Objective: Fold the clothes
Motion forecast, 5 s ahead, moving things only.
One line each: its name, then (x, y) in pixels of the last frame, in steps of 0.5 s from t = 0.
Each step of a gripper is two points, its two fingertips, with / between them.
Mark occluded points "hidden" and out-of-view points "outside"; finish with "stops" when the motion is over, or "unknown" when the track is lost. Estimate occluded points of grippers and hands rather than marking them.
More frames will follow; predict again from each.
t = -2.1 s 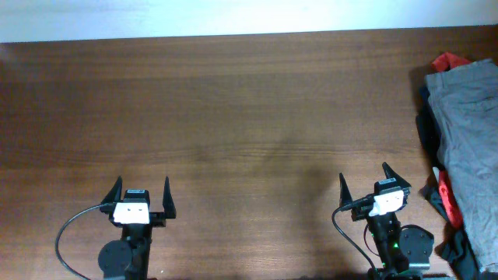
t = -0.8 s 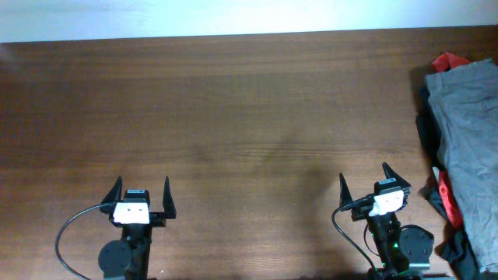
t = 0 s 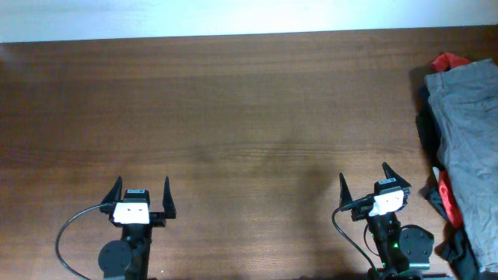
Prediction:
robot's right gripper: (342, 174)/(383, 164) (342, 174)/(383, 164) (332, 179)/(371, 165) (339, 171)/(381, 157) (371, 125)/(418, 121) (402, 102)/(445, 95) (432, 105)/(472, 104) (413, 93)/(452, 93) (417, 95)/(454, 95) (426, 99)/(461, 100) (427, 96)/(462, 101)

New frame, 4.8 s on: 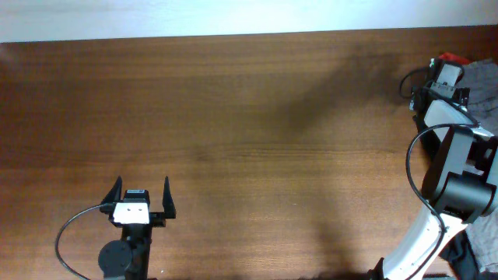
gray shorts: (476, 156) (476, 156) (471, 152) (463, 145) (455, 138) (387, 130) (315, 128) (272, 141) (265, 145) stops
robot's right gripper: (426, 98)/(461, 101) (429, 96)/(462, 102) (444, 101)/(453, 103) (436, 91)/(437, 91) (385, 86)/(386, 86) (307, 91)/(307, 91) (225, 113)/(226, 113) (176, 152)/(193, 143) (222, 108)/(250, 100) (319, 110)/(354, 117) (307, 125)/(337, 134)

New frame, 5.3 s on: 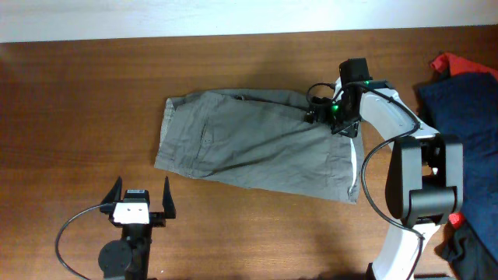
robot's left gripper: (121, 178)/(165, 178) (120, 177)/(164, 176) (112, 165)/(162, 168) (114, 103)/(166, 117) (141, 69)/(178, 82) (154, 99)/(184, 104) (166, 124)/(194, 126) (172, 129)/(199, 132) (171, 129)/(199, 131) (174, 127)/(201, 128) (184, 129)/(194, 129)
robot's right gripper: (305, 119)/(334, 130) (310, 121)/(340, 131) (315, 110)/(347, 120) (317, 106)/(349, 116) (320, 109)/(353, 120) (330, 111)/(362, 123) (331, 112)/(363, 124) (331, 114)/(363, 126) (332, 121)/(365, 133) (335, 121)/(368, 132) (337, 120)/(371, 131)

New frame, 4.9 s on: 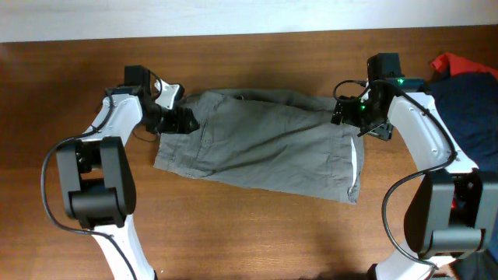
gray shorts: (263, 143) (260, 141) (234, 127) (220, 116) stops
robot's left gripper: (179, 128)/(198, 127) (187, 127)/(187, 127) (159, 124)/(159, 124) (134, 130)/(145, 123) (122, 140)/(149, 126) (103, 124)/(136, 110) (153, 98)/(186, 90) stops
robot's right gripper: (336, 120)/(370, 132) (338, 121)/(372, 133) (336, 123)/(369, 134) (321, 102)/(351, 114) (299, 102)/(328, 111) (303, 104)/(332, 115) (301, 108)/(329, 121) (298, 103)/(327, 109) (300, 105)/(325, 110) (291, 108)/(312, 114) (278, 115)/(294, 121)

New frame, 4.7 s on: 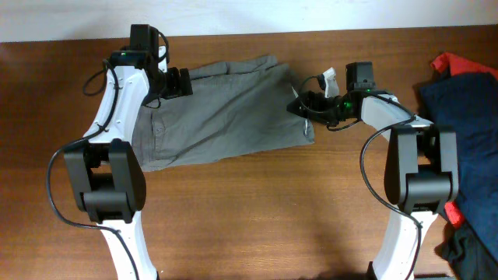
gray shorts: (216, 115) (219, 116) (234, 118) (261, 119) (262, 120) (253, 121) (239, 124) (223, 126) (223, 127) (231, 128) (241, 129)
robot's right gripper: (287, 109)/(306, 117) (282, 120)/(290, 124) (311, 128)/(311, 129) (349, 131)/(349, 131) (332, 127)/(333, 127) (309, 114)/(310, 114) (284, 124)/(284, 124) (262, 130)/(264, 129) (253, 131)/(286, 128) (313, 105)/(344, 116) (304, 123)/(330, 135)

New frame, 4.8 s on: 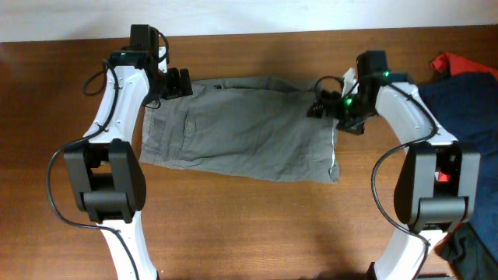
gray shorts: (241, 129) (241, 129) (241, 129) (241, 129) (241, 129) (236, 129) (242, 128) (254, 126) (265, 125) (261, 124) (254, 123)
robot's right gripper: (308, 115)/(335, 127) (317, 123)/(344, 135) (333, 123)/(357, 135) (324, 126)/(345, 138) (302, 124)/(318, 138) (300, 135)/(304, 139) (326, 137)/(326, 137) (356, 122)/(357, 122) (326, 120)/(326, 120) (308, 100)/(309, 100) (292, 105)/(293, 105)

